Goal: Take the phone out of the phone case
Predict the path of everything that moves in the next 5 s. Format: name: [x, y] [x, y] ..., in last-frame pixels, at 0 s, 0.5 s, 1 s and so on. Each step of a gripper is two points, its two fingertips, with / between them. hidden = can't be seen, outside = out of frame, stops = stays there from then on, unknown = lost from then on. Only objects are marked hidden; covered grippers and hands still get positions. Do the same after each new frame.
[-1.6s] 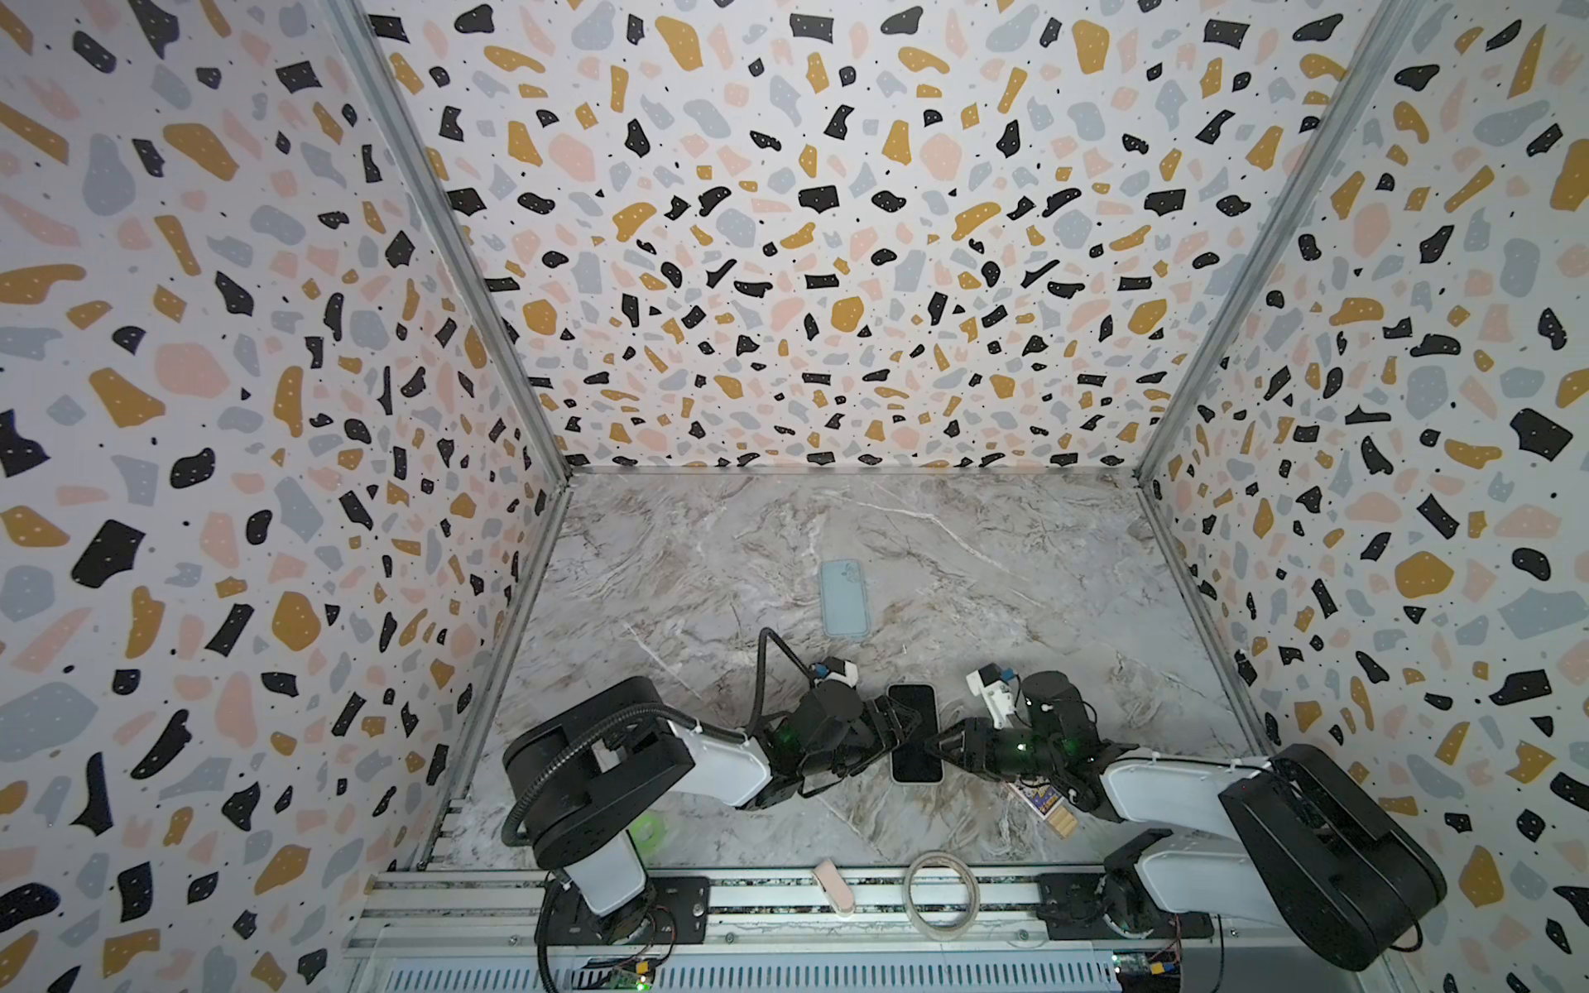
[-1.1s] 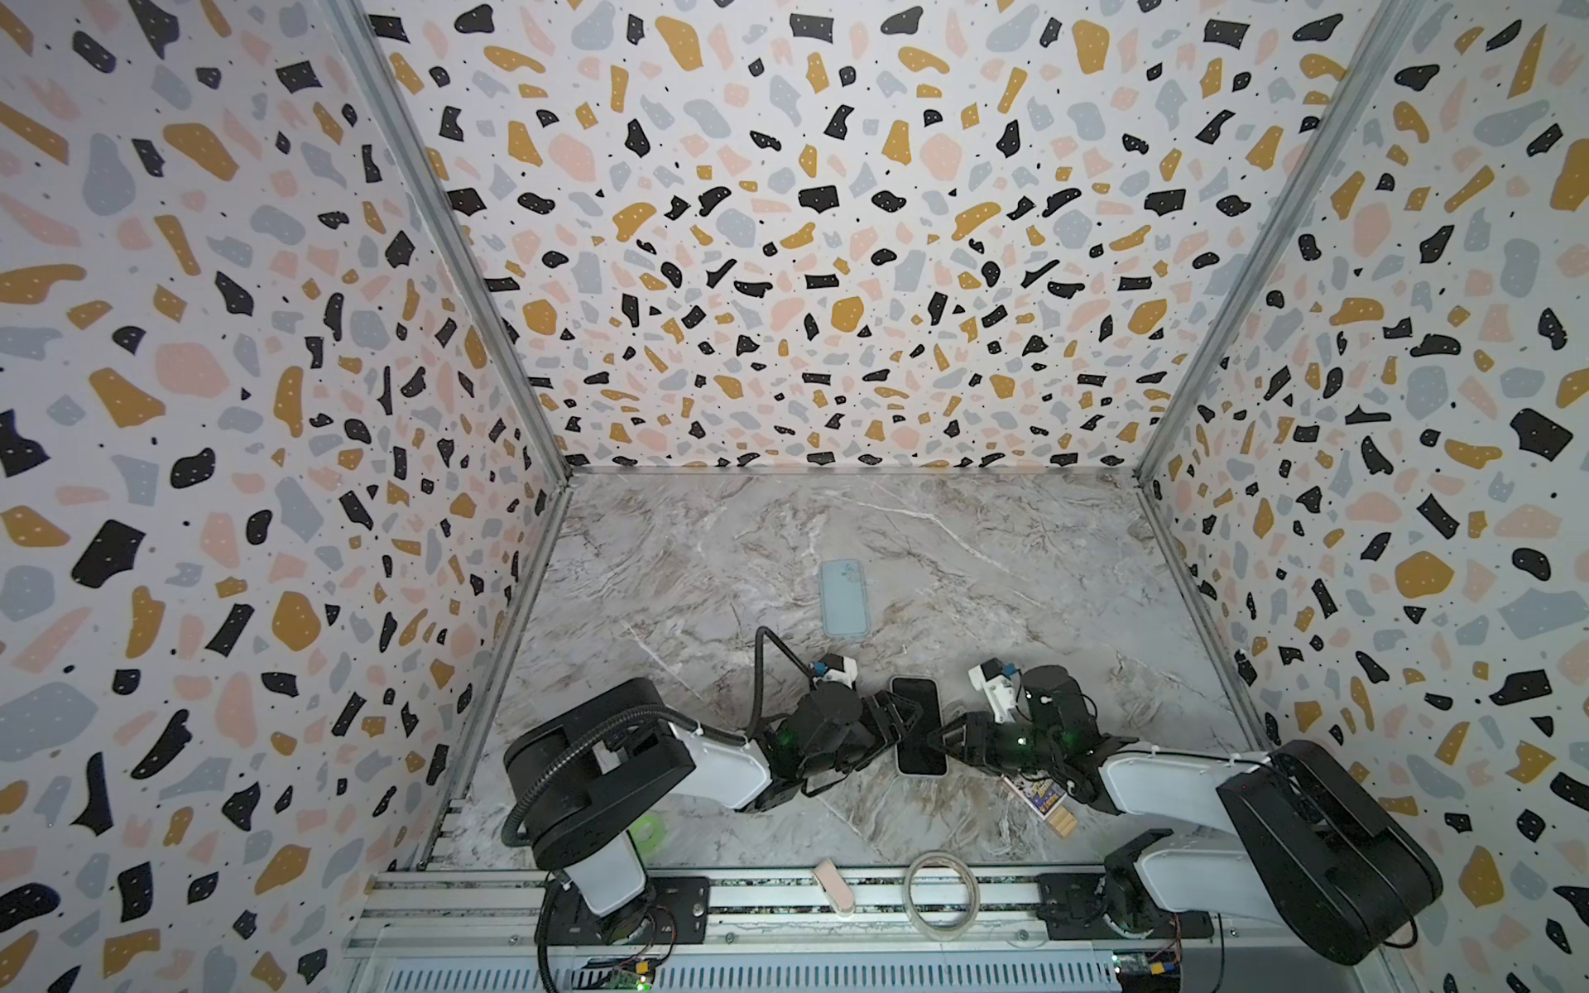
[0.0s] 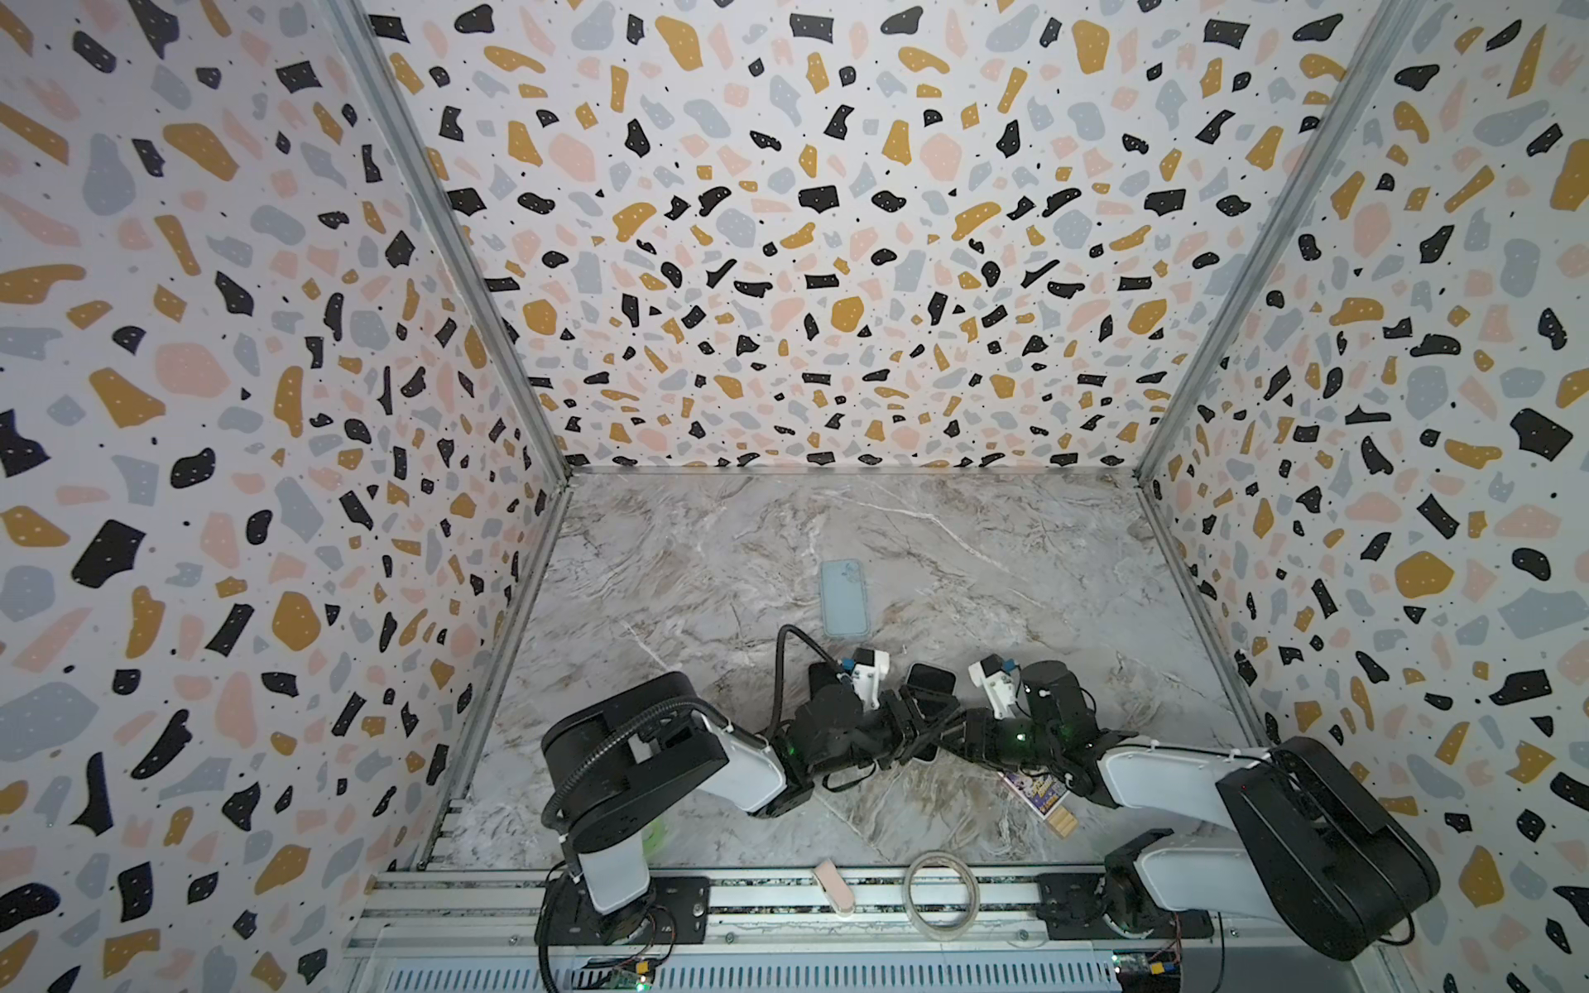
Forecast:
black phone: [924, 712] [925, 712] [925, 713] [924, 714] [925, 715] [934, 712] [939, 711] [941, 710] [919, 546] [891, 506] [900, 519]
light blue phone case: [924, 712] [925, 712] [925, 713] [924, 714] [925, 715] [934, 712] [939, 711] [941, 710] [919, 546] [891, 506] [900, 519]
robot's left gripper: [939, 721]/[955, 702] [945, 712]/[965, 696] [904, 663]/[943, 663] [896, 689]/[936, 697] [913, 694]/[950, 698] [934, 710]/[966, 706] [933, 709]/[945, 708] [937, 705]/[942, 704] [914, 546]/[916, 543] [887, 508]/[887, 505] [895, 523]/[895, 520]
robot's right gripper: [929, 737]/[943, 743] [930, 735]/[945, 742] [935, 730]/[951, 738] [930, 738]/[950, 749] [925, 731]/[943, 742] [932, 727]/[948, 738] [941, 727]/[957, 737] [943, 725]/[960, 736] [959, 647]/[971, 643] [934, 628]/[932, 613] [920, 598]/[920, 587]

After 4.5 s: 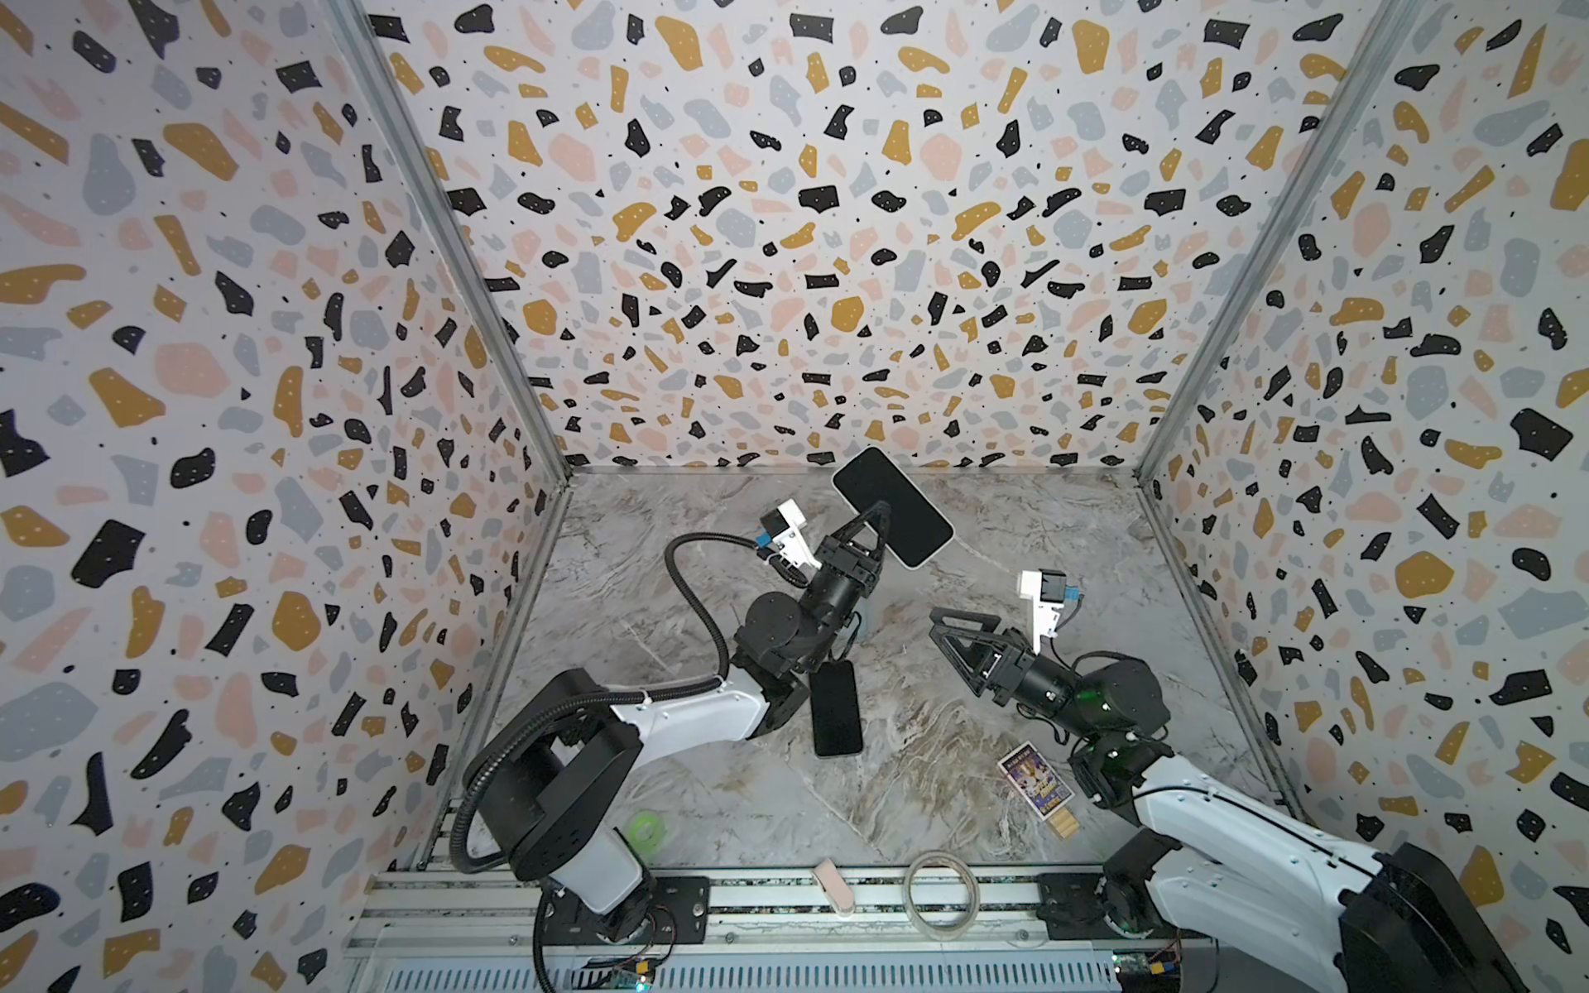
black phone: [891, 506] [900, 519] [903, 523] [904, 526] [916, 536] stops
light blue phone case: [891, 506] [900, 519] [903, 523] [904, 526] [916, 536] stops
robot's left gripper: [887, 508]/[887, 505] [895, 523]/[895, 520] [898, 525]/[897, 522] [899, 528]/[898, 525] [906, 535]/[905, 531] stops
robot's right gripper: [934, 628]/[933, 613] [920, 598]/[920, 587] [917, 594]/[917, 586] [916, 592]/[916, 589] [911, 603]/[912, 601] [916, 628]/[921, 609] [925, 625]/[927, 606] [923, 610]/[924, 596] stops

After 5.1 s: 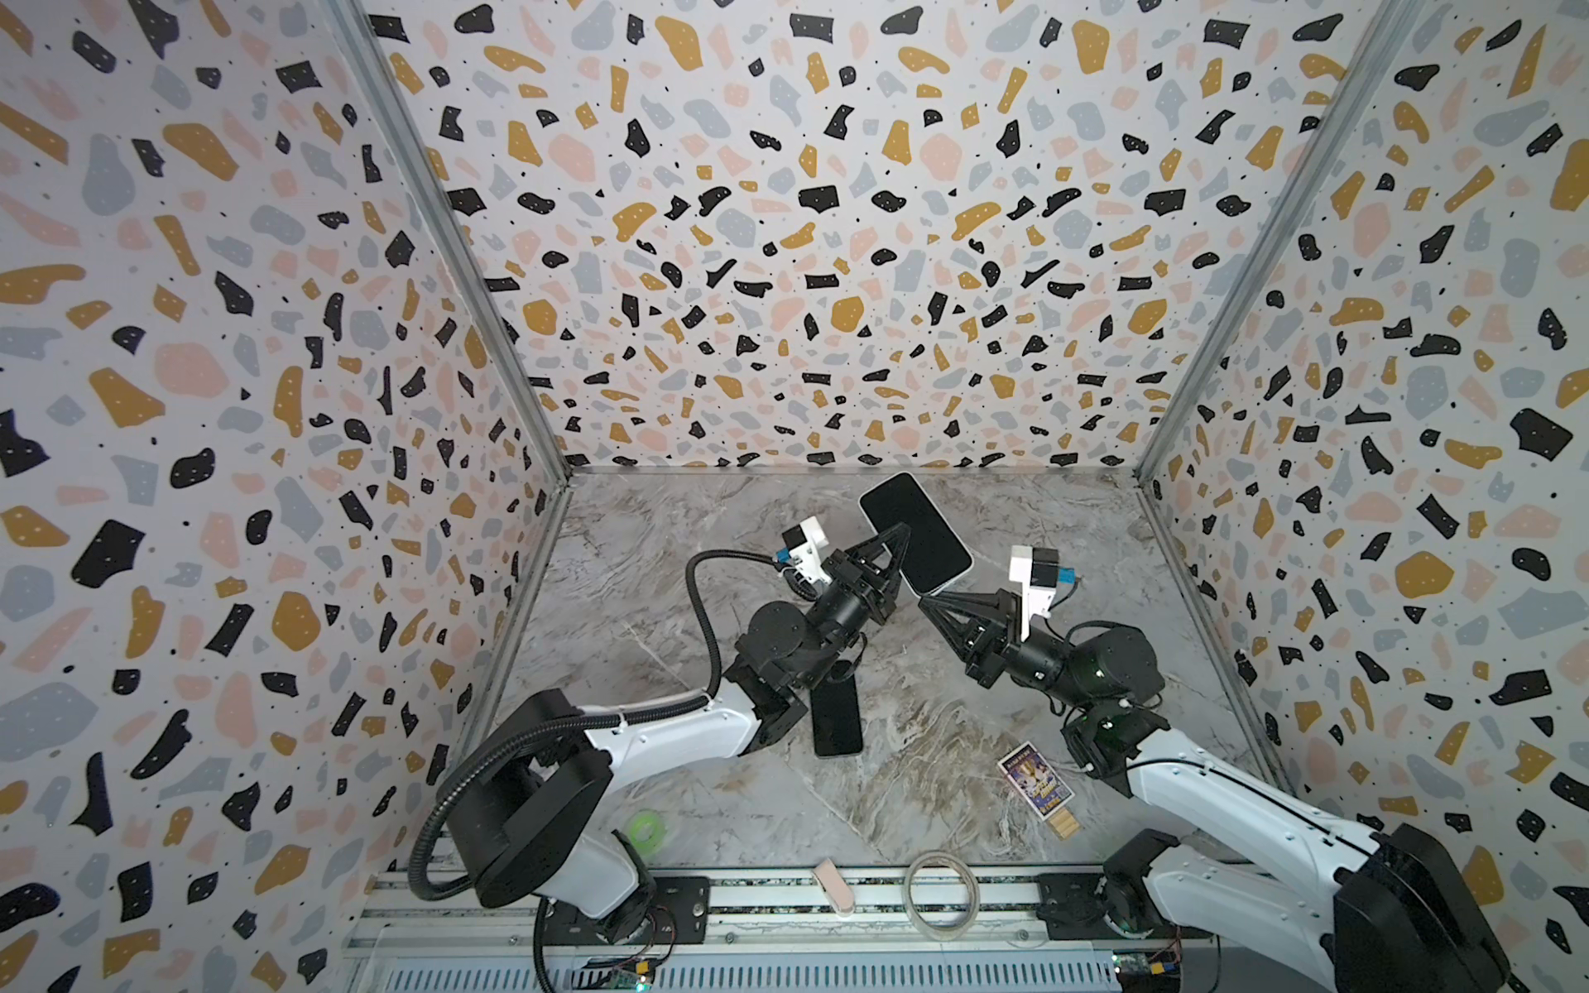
black phone: [916, 534] [914, 534] [915, 539] [924, 546] [938, 549] [947, 551] [952, 553] [953, 554] [955, 554] [960, 556] [963, 565]
light blue phone case: [916, 534] [914, 534] [915, 542] [924, 549] [938, 550] [947, 551] [952, 553] [953, 554] [955, 554] [960, 556] [963, 567]
robot's left gripper: [911, 534]/[910, 530] [910, 534]/[909, 530] [935, 559]/[935, 555] [917, 545]/[917, 541] [937, 548]/[938, 546] [941, 549]/[942, 546] [948, 553]/[948, 550] [950, 549]/[949, 547] [950, 551]/[950, 548] [957, 552]/[957, 549] [961, 559]/[960, 555]
robot's right gripper: [922, 599]/[923, 595] [920, 598]/[922, 594] [926, 591]/[927, 591] [968, 637]/[989, 614] [1013, 615]/[1007, 599] [996, 620]/[987, 606] [991, 611]/[986, 603] [990, 608]/[988, 606] [986, 613]/[984, 610] [988, 620]/[986, 615] [980, 641]/[979, 634]

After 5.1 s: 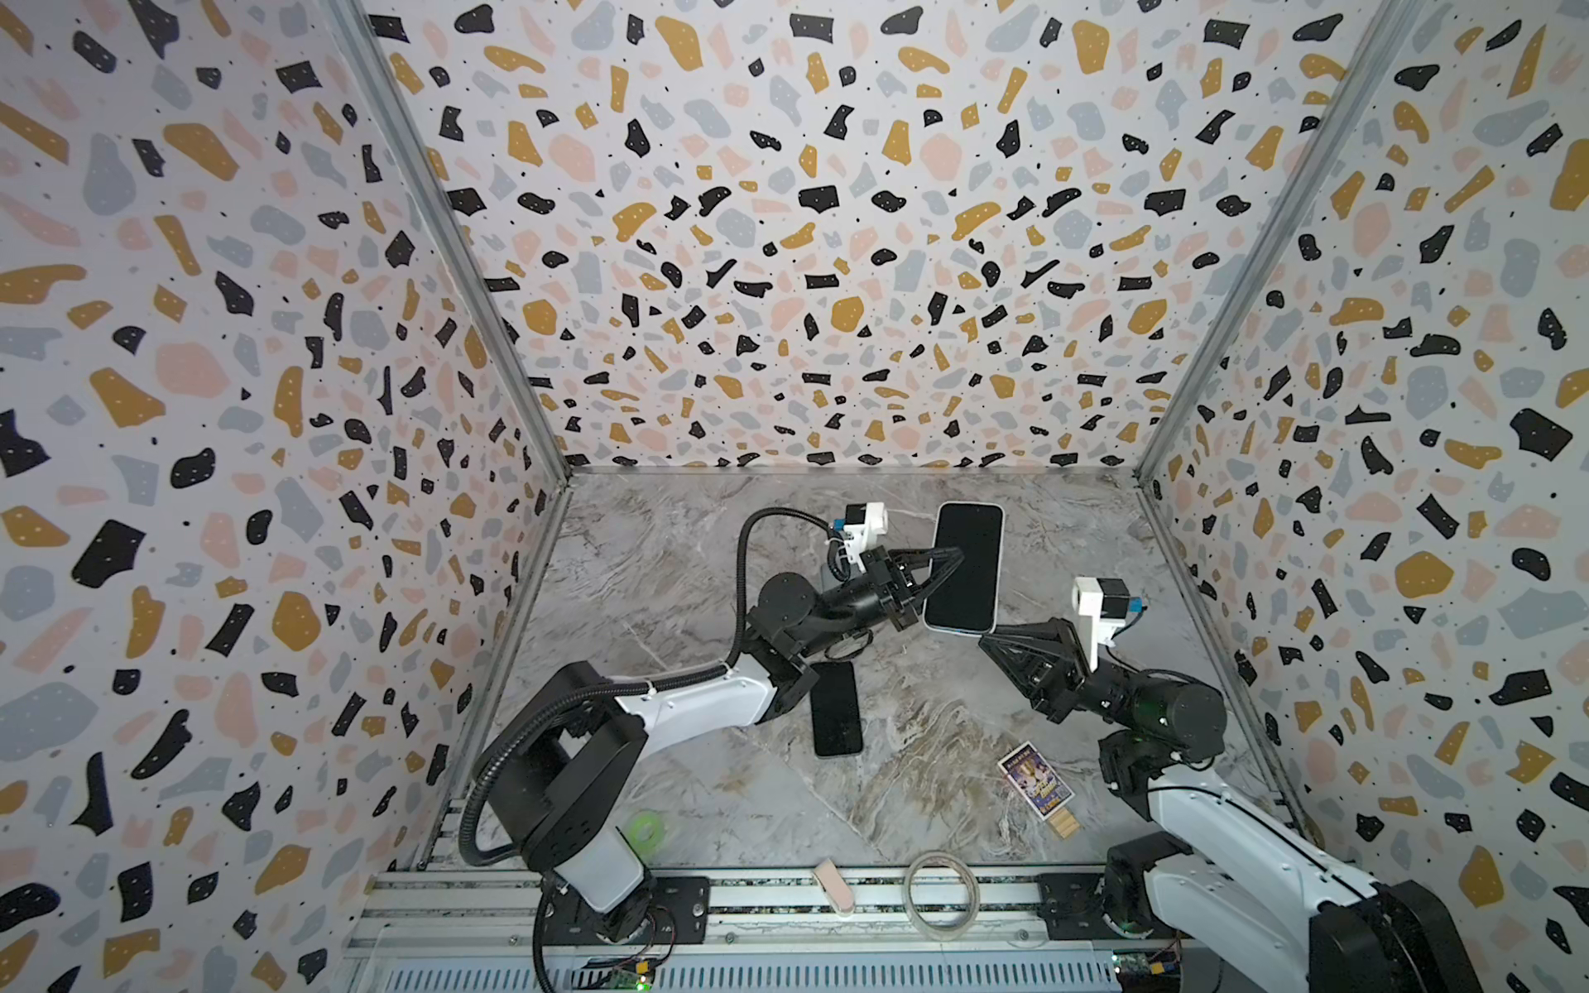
black phone: [963, 566] [964, 562] [932, 532] [922, 538] [925, 551] [926, 555] [924, 554] [919, 547] stops
light blue phone case: [963, 568] [964, 564] [932, 534] [922, 541] [925, 552] [926, 555] [924, 554] [919, 547] stops
robot's left gripper: [963, 559]/[962, 555] [968, 558]/[968, 554] [928, 517]/[929, 515] [915, 539]/[916, 537] [916, 542]/[917, 540] [919, 549]/[920, 547] [917, 548]/[918, 546] stops
robot's right gripper: [980, 643]/[978, 635] [967, 640]/[967, 639] [982, 663]/[977, 639] [965, 640]/[957, 619] [960, 631]/[951, 613] [961, 625]/[954, 612] [962, 622]/[956, 611] [958, 613]/[952, 603] stops

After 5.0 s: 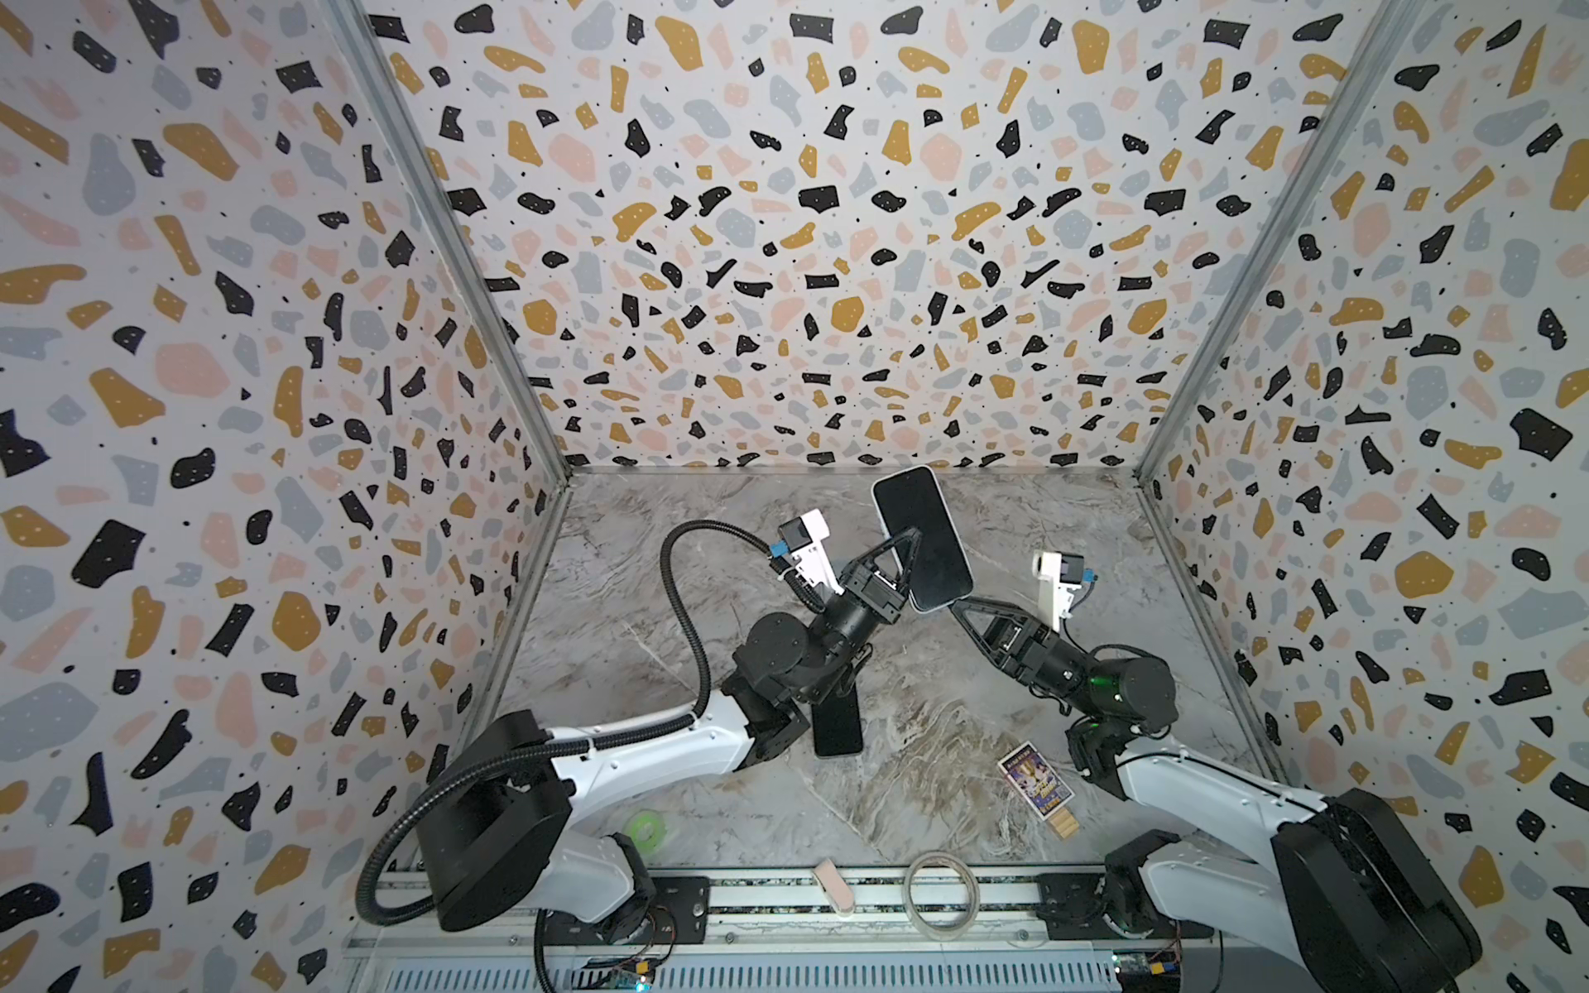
black phone: [921, 539] [923, 543] [953, 576] [958, 594] [955, 601] [951, 604] stops
light blue phone case: [921, 539] [923, 543] [953, 576] [958, 594] [955, 601] [951, 604] stops
robot's left gripper: [919, 537]/[922, 535] [919, 539]/[922, 538] [949, 574]/[952, 573] [953, 591]/[956, 590] [948, 593]/[950, 592] [942, 594]/[945, 593] [944, 601]/[953, 596] [942, 604]/[957, 593] [925, 605]/[947, 589] [886, 609]/[923, 592] [882, 555]/[954, 585]
robot's right gripper: [954, 601]/[949, 598] [952, 598]/[948, 597] [959, 593]/[956, 594] [977, 610]/[971, 609] [971, 631]/[967, 631] [971, 637]/[968, 638] stops

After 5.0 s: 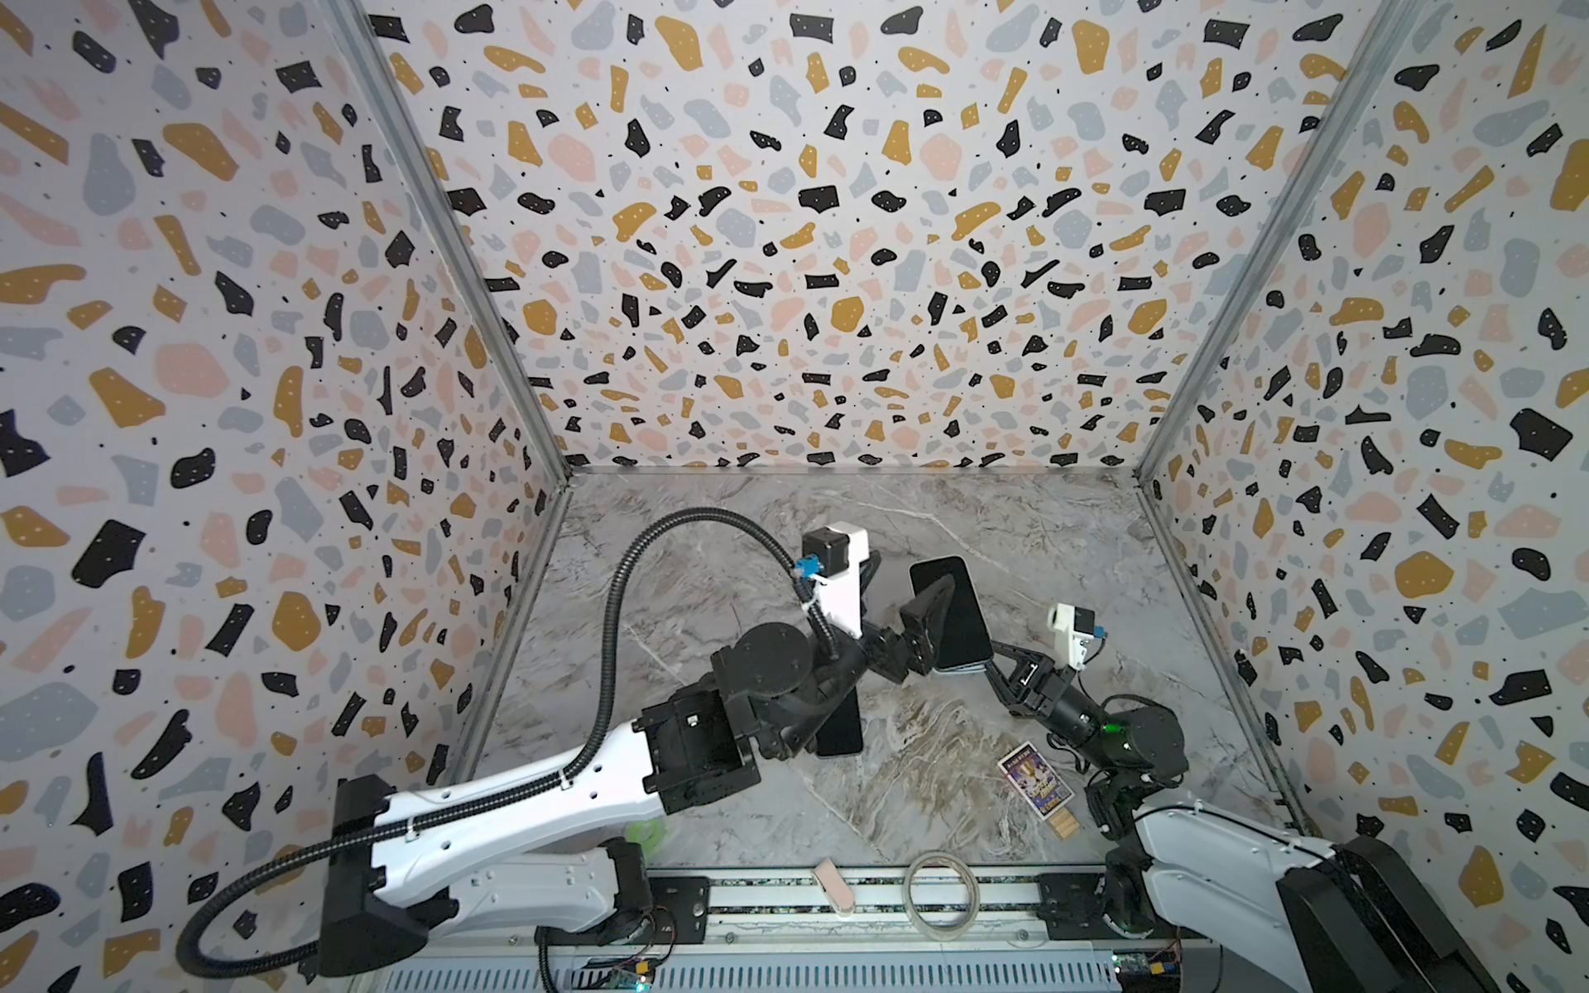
black phone: [951, 613] [951, 613] [951, 613] [951, 613] [951, 613] [953, 618] [956, 625] [956, 628] [951, 628] [939, 634] [923, 640]
robot's left gripper: [877, 553]/[946, 578] [948, 653]/[988, 713] [965, 656]/[988, 708] [963, 634]/[986, 682] [962, 622]/[982, 667] [963, 613]/[981, 653] [962, 610]/[977, 645] [967, 621]/[974, 639] [971, 630]/[973, 635] [955, 639]/[958, 644] [935, 640]/[938, 644]
robot's right gripper: [976, 641]/[974, 642] [976, 641]/[974, 642] [977, 641]/[975, 642] [979, 640]/[976, 641] [978, 642]/[976, 643] [978, 641]/[976, 642] [978, 641]/[976, 642] [977, 642]/[974, 643] [977, 642]/[974, 643] [970, 643]/[970, 645] [943, 615]/[944, 619]

